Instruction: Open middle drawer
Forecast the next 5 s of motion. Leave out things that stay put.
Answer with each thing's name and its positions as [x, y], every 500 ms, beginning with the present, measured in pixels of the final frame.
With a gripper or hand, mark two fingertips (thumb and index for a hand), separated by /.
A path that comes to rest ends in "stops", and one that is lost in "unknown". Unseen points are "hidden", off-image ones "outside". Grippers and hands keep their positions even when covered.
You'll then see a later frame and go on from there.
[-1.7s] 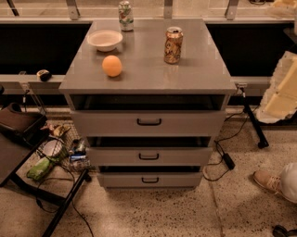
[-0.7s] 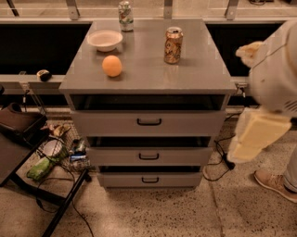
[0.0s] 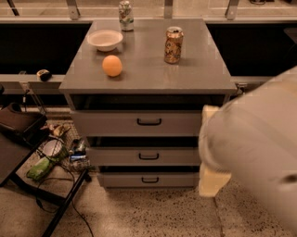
robot gripper: [209, 108]/[207, 193] [205, 123]/[204, 200] [202, 138]/[201, 207] [194, 146]/[194, 206] [180, 141]/[182, 193] [179, 138]/[182, 188] [180, 136]/[183, 181] [183, 138]/[184, 177] [185, 149]/[184, 178] [185, 158]/[185, 169] [187, 162]/[187, 168]

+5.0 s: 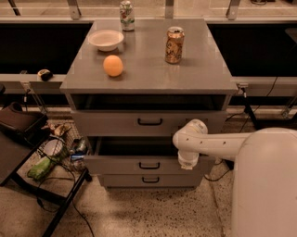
gray drawer with black handle: [149, 154] [149, 156] [149, 158] [149, 159] [149, 160] [149, 161] [149, 162] [149, 164] stops
clear plastic water bottle: hidden hidden hidden hidden hidden [273, 81] [264, 75] [253, 69] [251, 69] stops
robot gripper: [187, 162]/[187, 168] [187, 164]/[187, 168] [187, 166]/[188, 171] [188, 168]/[189, 173] [189, 170]/[189, 174] [190, 172]/[190, 176] [190, 174]/[191, 178] [191, 176]/[191, 181] [192, 178]/[192, 183] stops
human hand: outside outside outside outside outside [271, 81]/[274, 75] [261, 74]/[264, 69] [249, 68]/[253, 63] [249, 75]/[255, 70] [255, 91]/[258, 86] outside

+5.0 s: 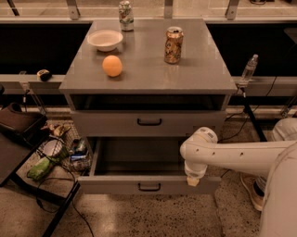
gray drawer with black handle: [149, 166] [149, 166] [149, 166] [149, 166] [149, 169] [149, 174] [149, 177] [149, 179] [149, 181] [150, 183] [150, 186]
robot gripper: [193, 180]/[193, 185] [193, 177]/[193, 189] [193, 172]/[193, 197] [194, 167]/[193, 206] [195, 179]/[195, 209] [198, 196]/[198, 207] [200, 202]/[200, 208] [201, 205]/[201, 211] [202, 208]/[202, 214] [203, 212]/[204, 219] [206, 218]/[206, 224]

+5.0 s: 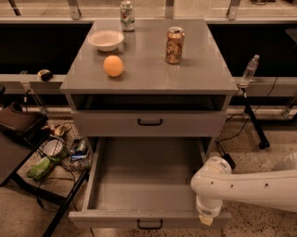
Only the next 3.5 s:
gray drawer with black handle: [150, 186] [150, 188] [150, 190] stops
robot gripper: [206, 218]/[206, 224] [207, 222]/[207, 228] [208, 227]/[209, 233] [209, 230]/[210, 235] [209, 231]/[209, 235] [210, 226]/[210, 235] [220, 204]/[219, 235] [229, 186]/[228, 235]

